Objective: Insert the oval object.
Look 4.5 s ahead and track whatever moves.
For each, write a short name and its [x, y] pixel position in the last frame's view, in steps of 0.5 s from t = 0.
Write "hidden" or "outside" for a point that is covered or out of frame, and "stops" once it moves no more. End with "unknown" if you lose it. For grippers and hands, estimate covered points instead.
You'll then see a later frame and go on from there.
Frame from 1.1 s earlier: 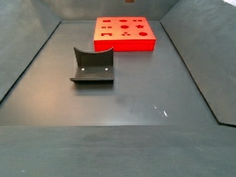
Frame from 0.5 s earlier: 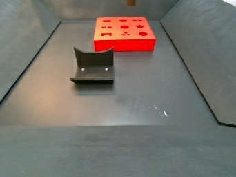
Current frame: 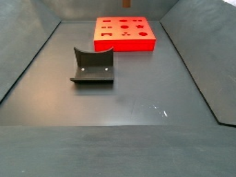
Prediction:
brown oval peg: [126, 4] [123, 5] [120, 7] [120, 8] [121, 9] [122, 9] [123, 10] stops

